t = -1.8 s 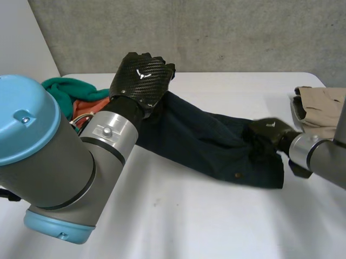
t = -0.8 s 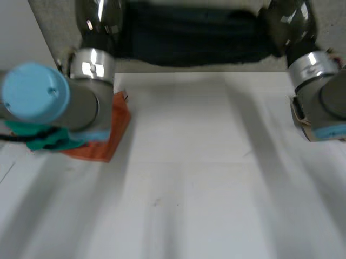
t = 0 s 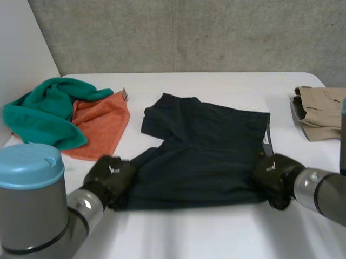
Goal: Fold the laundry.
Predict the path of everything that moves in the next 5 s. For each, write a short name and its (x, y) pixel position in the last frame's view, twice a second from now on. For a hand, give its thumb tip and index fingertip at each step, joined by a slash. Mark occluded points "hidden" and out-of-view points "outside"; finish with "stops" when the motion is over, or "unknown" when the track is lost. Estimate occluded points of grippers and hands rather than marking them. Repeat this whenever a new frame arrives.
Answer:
dark shorts: (200, 158) (200, 181) (207, 184) (211, 186) (211, 185) (212, 177) (210, 175) (214, 172) (223, 148) (227, 141) (234, 143)
left robot hand: (127, 187)/(136, 170) (124, 200)/(141, 175) (134, 223)/(144, 203) (143, 237)/(150, 219) (151, 227)/(158, 210) (151, 184)/(158, 168) (145, 190)/(151, 174) (151, 181)/(156, 165) (166, 101)/(172, 79) (174, 96)/(184, 61) (167, 117)/(179, 73)
right robot hand: (265, 194)/(254, 178) (273, 208)/(257, 186) (281, 215)/(261, 186) (287, 222)/(264, 187) (290, 226)/(265, 189) (285, 222)/(261, 188) (284, 218)/(265, 192) (289, 192)/(275, 170) (282, 138)/(273, 115) (286, 116)/(278, 80) (298, 139)/(291, 112)

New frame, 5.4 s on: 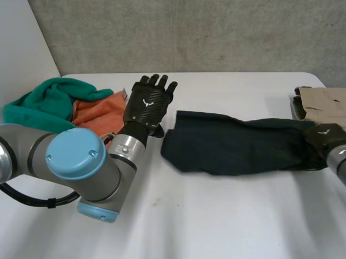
dark shorts: (239, 144) (225, 144) (212, 146) (211, 149) (208, 152) (207, 153) (206, 152) (208, 145) (243, 114) (321, 59) (336, 87)
left robot hand: (162, 134)/(175, 83) (146, 132)/(158, 79) (168, 129)/(183, 77) (191, 138)/(206, 96) (185, 158)/(196, 126) (178, 145)/(195, 101) (176, 132)/(208, 72) (180, 139)/(219, 77) (183, 140)/(223, 78) (186, 139)/(228, 75) (189, 146)/(230, 81)
right robot hand: (308, 158)/(302, 138) (211, 141)/(209, 122) (218, 152)/(210, 120) (254, 140)/(246, 96) (242, 156)/(233, 116) (240, 161)/(232, 118) (231, 171)/(221, 125) (216, 171)/(206, 138) (219, 159)/(211, 135) outside outside

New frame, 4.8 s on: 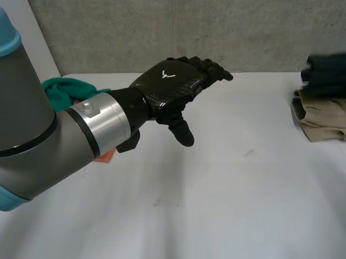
dark shorts: (335, 76) (336, 98) (336, 103) stops
green towel: (50, 113) (50, 113) (50, 113) (55, 113) (90, 110) (126, 107) (159, 108) (172, 136) (185, 164) (185, 174) (162, 184)
left robot hand: (189, 143)/(231, 78) (189, 149)/(230, 84) (191, 150)/(232, 85) (190, 144)/(230, 79) (180, 128)/(209, 78) (170, 113)/(187, 77) (160, 102)/(167, 80) (151, 131)/(160, 108) (143, 161)/(153, 137) (144, 148)/(152, 130) (161, 130)/(170, 111)
right robot hand: outside outside outside outside outside outside (263, 144)/(249, 95) (260, 169)/(243, 121) (256, 193)/(237, 147) (245, 190)/(232, 164) (177, 235)/(154, 190)

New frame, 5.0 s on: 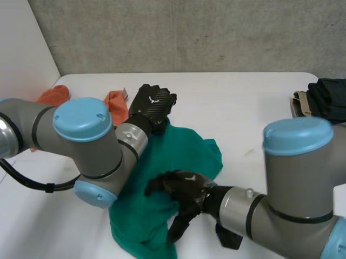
green towel: (159, 185) (164, 174) (168, 170) (197, 54) (199, 152) (203, 153) stops
left robot hand: (162, 129)/(171, 110) (154, 114)/(164, 92) (160, 111)/(171, 89) (150, 35)/(158, 13) (180, 183)/(203, 144) (134, 171)/(158, 132) (130, 165)/(151, 138) (132, 163)/(151, 141) (130, 162)/(151, 141) (129, 167)/(153, 144) (131, 168)/(152, 143)
right robot hand: (171, 239)/(147, 193) (262, 162)/(234, 119) (212, 155)/(203, 133) (247, 60)/(242, 39) (265, 162)/(252, 138) (276, 161)/(267, 136) (277, 163)/(267, 137) stops

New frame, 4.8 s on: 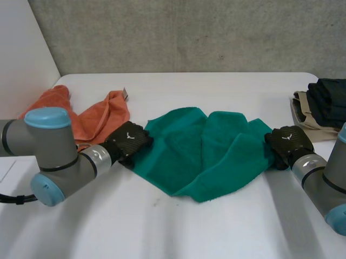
green towel: (203, 153) (203, 153) (203, 153) (203, 153) (203, 153) (204, 153) (205, 154) (207, 161) (205, 157) (204, 153) (203, 151)
left robot hand: (131, 167)/(152, 142) (130, 169)/(151, 144) (129, 166)/(149, 145) (130, 170)/(152, 144) (133, 174)/(156, 148) (136, 167)/(156, 143) (137, 162)/(156, 144) (109, 155)/(124, 136) (108, 139)/(120, 122) (106, 124)/(115, 107) (105, 116)/(112, 99)
right robot hand: (278, 166)/(267, 139) (278, 166)/(267, 139) (278, 166)/(266, 139) (278, 166)/(266, 139) (278, 166)/(266, 139) (278, 166)/(266, 140) (278, 167)/(266, 140) (292, 175)/(271, 152) (283, 168)/(262, 138) (274, 161)/(254, 124) (258, 168)/(234, 134)

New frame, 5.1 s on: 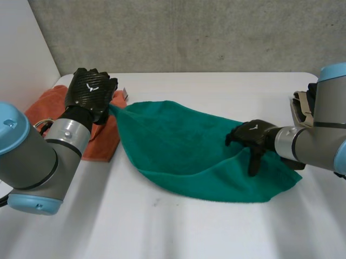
green towel: (203, 151) (199, 146) (211, 139) (181, 59) (190, 129) (192, 129) (192, 128) (189, 126) (190, 109) (191, 89) (190, 100)
left robot hand: (105, 117)/(112, 100) (100, 127)/(107, 109) (109, 119)/(116, 103) (98, 58)/(103, 38) (103, 139)/(110, 121) (100, 133)/(108, 114) (97, 131)/(104, 112) (93, 135)/(100, 117) (88, 100)/(94, 83) (81, 56)/(87, 39) (87, 87)/(92, 70)
right robot hand: (252, 173)/(227, 143) (254, 138)/(239, 120) (291, 121)/(280, 104) (277, 67)/(270, 46) (266, 173)/(251, 129) (277, 174)/(263, 140) (284, 170)/(271, 146) (286, 158)/(276, 141) (298, 111)/(289, 95) (313, 55)/(305, 39) (308, 82)/(300, 65)

